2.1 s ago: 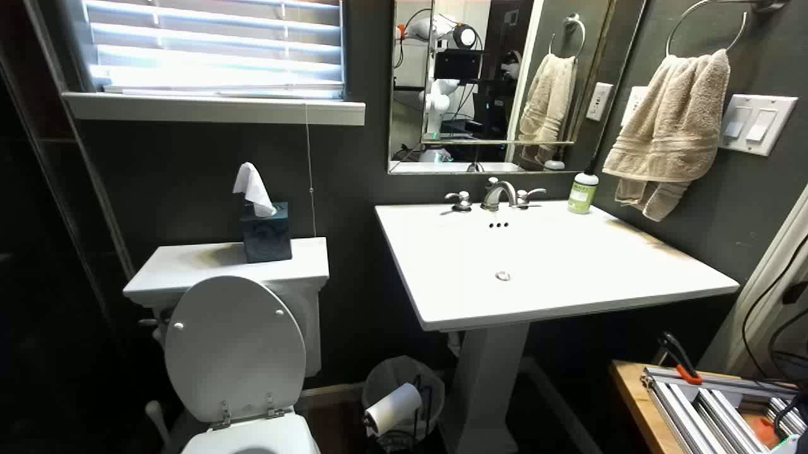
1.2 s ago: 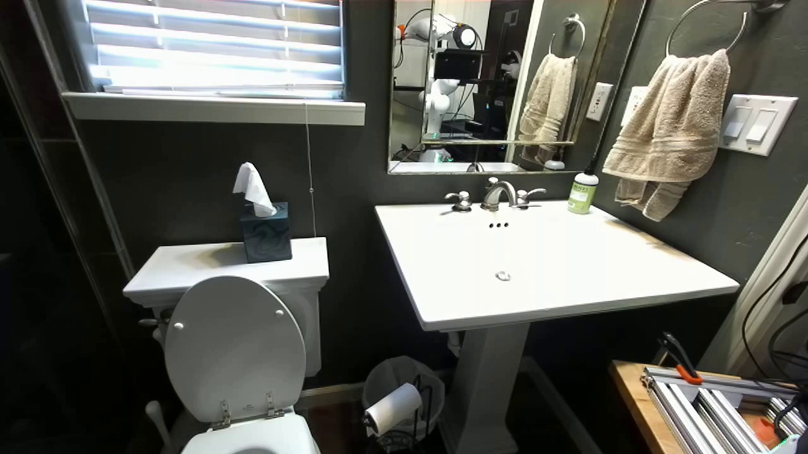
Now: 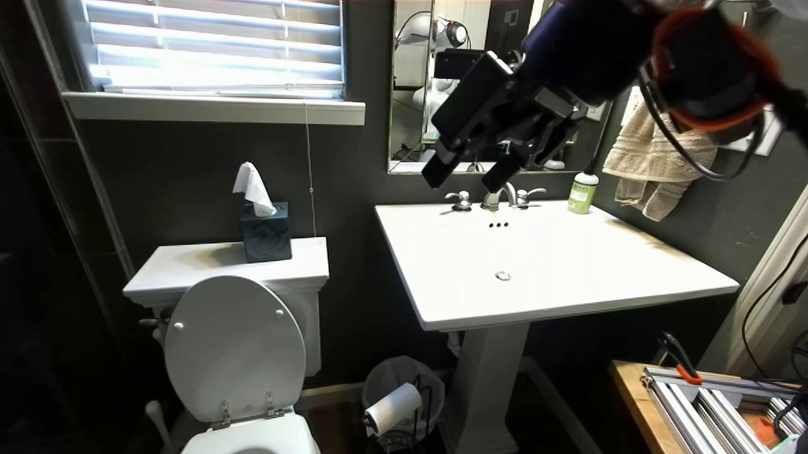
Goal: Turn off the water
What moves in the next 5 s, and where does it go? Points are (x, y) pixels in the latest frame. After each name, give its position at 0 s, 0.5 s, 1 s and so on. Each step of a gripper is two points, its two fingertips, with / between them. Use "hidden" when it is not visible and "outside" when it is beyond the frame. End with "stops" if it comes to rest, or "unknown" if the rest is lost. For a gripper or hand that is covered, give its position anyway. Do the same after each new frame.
gripper: (487, 187)/(433, 182) (443, 171)/(386, 159) (449, 138)/(402, 124) (459, 156)/(418, 142) (455, 161)/(415, 147) (454, 166)/(415, 151) (451, 170)/(418, 154) (464, 172)/(434, 158) (467, 183)/(440, 171) (474, 181)/(448, 170) (474, 183)/(449, 173)

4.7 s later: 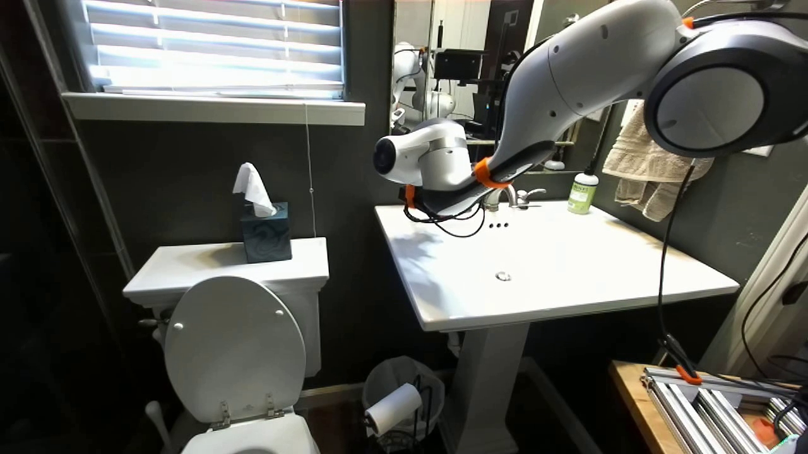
gripper: (473, 182)/(448, 171) (474, 185)/(448, 175) (471, 187)/(445, 178) (465, 194)/(439, 187) (458, 196)/(433, 190) (450, 194)/(436, 191) (449, 194)/(438, 192) (445, 196)/(421, 190) stops

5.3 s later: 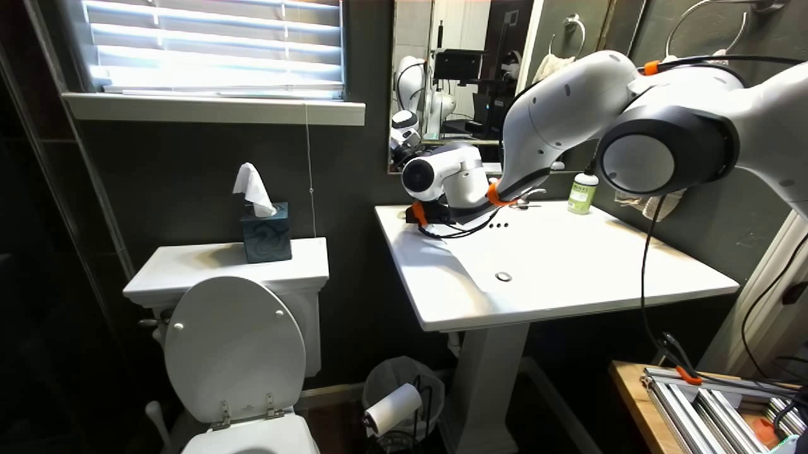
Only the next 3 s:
gripper: (449, 191)/(421, 190) (451, 191)/(423, 193) (448, 190)/(420, 191) (459, 186)/(430, 189) (476, 185)/(445, 192) (489, 196)/(455, 207) (508, 198)/(474, 219)

